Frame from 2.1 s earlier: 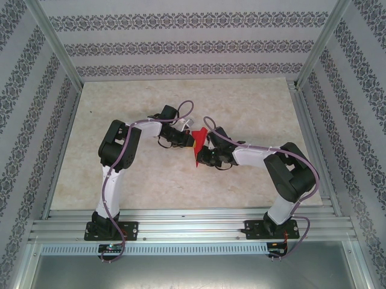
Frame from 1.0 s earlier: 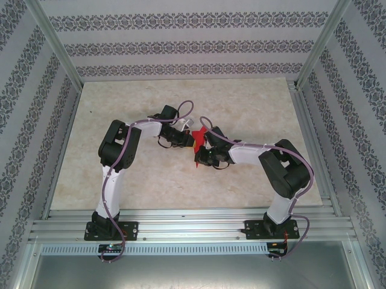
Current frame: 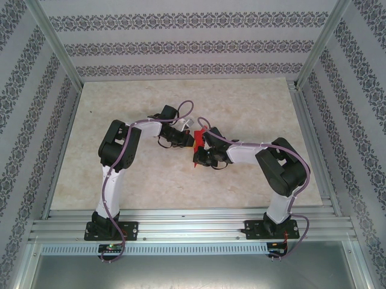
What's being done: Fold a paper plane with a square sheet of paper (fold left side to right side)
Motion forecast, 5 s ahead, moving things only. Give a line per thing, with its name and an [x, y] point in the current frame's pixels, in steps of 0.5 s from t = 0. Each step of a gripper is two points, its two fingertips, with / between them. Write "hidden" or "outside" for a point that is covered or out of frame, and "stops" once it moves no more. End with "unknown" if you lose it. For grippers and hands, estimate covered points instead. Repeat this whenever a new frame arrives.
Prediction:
robot's left gripper: [195, 146]/[195, 146] [195, 146]/[195, 146] [195, 146]/[195, 146] [195, 145]/[195, 145] [195, 145]/[196, 144] [179, 142]/[181, 141] [195, 158]/[195, 157] [196, 161]/[196, 161] stops
robot's right gripper: [194, 162]/[195, 162] [196, 158]/[198, 159] [198, 154]/[200, 155] [196, 153]/[198, 154] [196, 154]/[198, 155] [196, 154]/[198, 155] [196, 154]/[198, 155] [196, 154]/[197, 155] [196, 153]/[197, 154] [196, 149]/[198, 150] [195, 150]/[197, 151]

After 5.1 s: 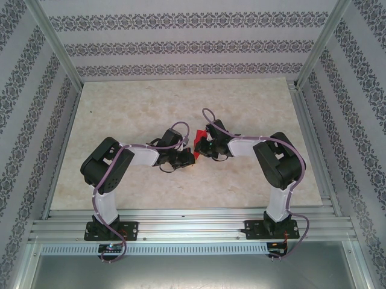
red paper plane: [201, 141] [201, 141] [201, 141] [201, 141] [201, 141] [202, 141] [202, 141] [202, 141] [202, 142] [201, 144] [207, 149]
robot's left gripper: [194, 164]/[195, 163] [194, 164]/[195, 164] [194, 164]/[195, 164] [194, 164]/[195, 164] [194, 164]/[194, 164] [194, 164]/[194, 164] [194, 164]/[194, 164] [194, 164]/[194, 164] [192, 160]/[194, 159] [165, 159]/[172, 156] [165, 160]/[172, 158]
robot's right gripper: [196, 150]/[197, 151] [203, 145]/[205, 146] [210, 136]/[212, 137] [197, 144]/[199, 145] [205, 141]/[207, 142] [211, 134]/[213, 135] [213, 131]/[215, 132] [226, 124]/[229, 125] [215, 136]/[223, 138] [194, 148]/[207, 149] [212, 152]/[212, 152]

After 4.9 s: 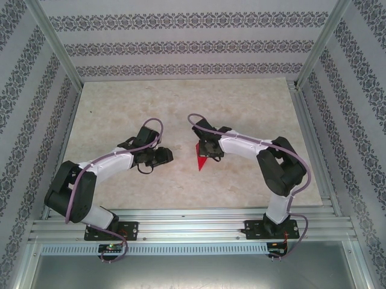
red paper plane: [204, 149] [218, 148] [221, 148] [221, 148] [221, 148] [223, 148] [223, 148] [225, 146] [229, 144] stops
robot's right gripper: [208, 152]/[208, 152] [224, 150]/[230, 151] [217, 148]/[227, 148] [219, 153]/[228, 155] [219, 157]/[226, 158] [220, 156]/[226, 157] [223, 155]/[228, 155] [228, 152]/[228, 152] [228, 150]/[233, 151] [227, 152]/[234, 153] [229, 156]/[234, 157]

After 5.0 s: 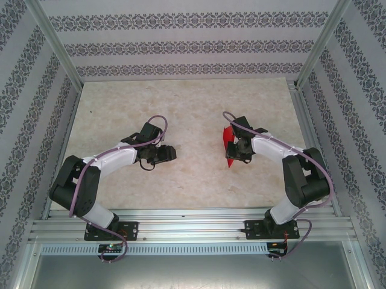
red paper plane: [230, 144] [229, 143] [227, 134] [225, 122] [222, 114] [219, 109] [219, 108] stops
robot's left gripper: [164, 160]/[174, 157] [164, 160]/[174, 157] [164, 160]/[174, 157] [162, 157]/[173, 154] [146, 148]/[166, 144] [138, 153]/[159, 149] [139, 154]/[160, 150] [139, 154]/[160, 150] [136, 152]/[157, 148] [102, 138]/[126, 130] [97, 144]/[120, 138]
robot's right gripper: [229, 156]/[234, 157] [227, 156]/[232, 156] [226, 153]/[230, 154] [227, 143]/[227, 143] [222, 119]/[222, 119] [219, 120]/[222, 120] [219, 119]/[223, 119] [219, 119]/[224, 119] [221, 109]/[227, 109] [251, 130]/[274, 132] [266, 142]/[288, 148]

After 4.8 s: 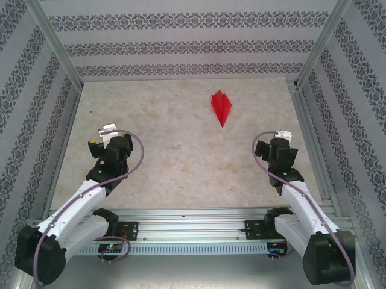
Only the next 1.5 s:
robot's left gripper: [97, 140]/[121, 134] [101, 146]/[124, 143] [115, 138]/[136, 139] [113, 132]/[134, 132]
robot's right gripper: [263, 142]/[285, 148] [260, 132]/[280, 137] [258, 125]/[279, 129] [258, 125]/[279, 128]

